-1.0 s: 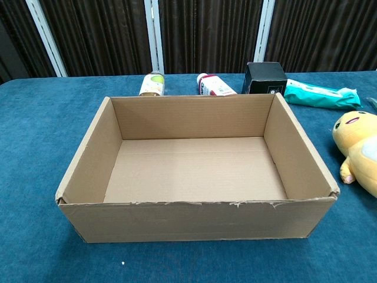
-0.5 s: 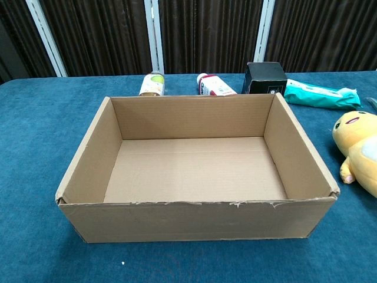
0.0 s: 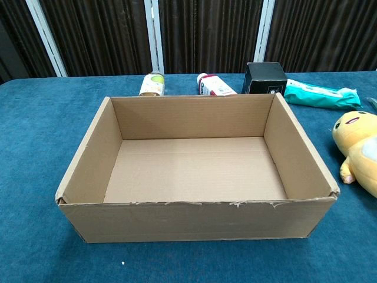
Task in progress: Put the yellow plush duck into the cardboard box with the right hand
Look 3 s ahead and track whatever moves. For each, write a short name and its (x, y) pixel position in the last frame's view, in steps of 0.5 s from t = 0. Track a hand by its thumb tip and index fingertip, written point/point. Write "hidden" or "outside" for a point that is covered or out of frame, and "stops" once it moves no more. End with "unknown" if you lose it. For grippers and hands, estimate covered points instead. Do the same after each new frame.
yellow plush duck: (364, 153) (360, 151) (365, 138) (356, 92) (268, 94) (197, 156) (178, 157)
robot hand: outside (376, 162)/(353, 134) (376, 150)/(366, 123) (376, 109)/(351, 70) (307, 116)/(238, 70) (262, 146)/(190, 68) (376, 68)/(331, 18)

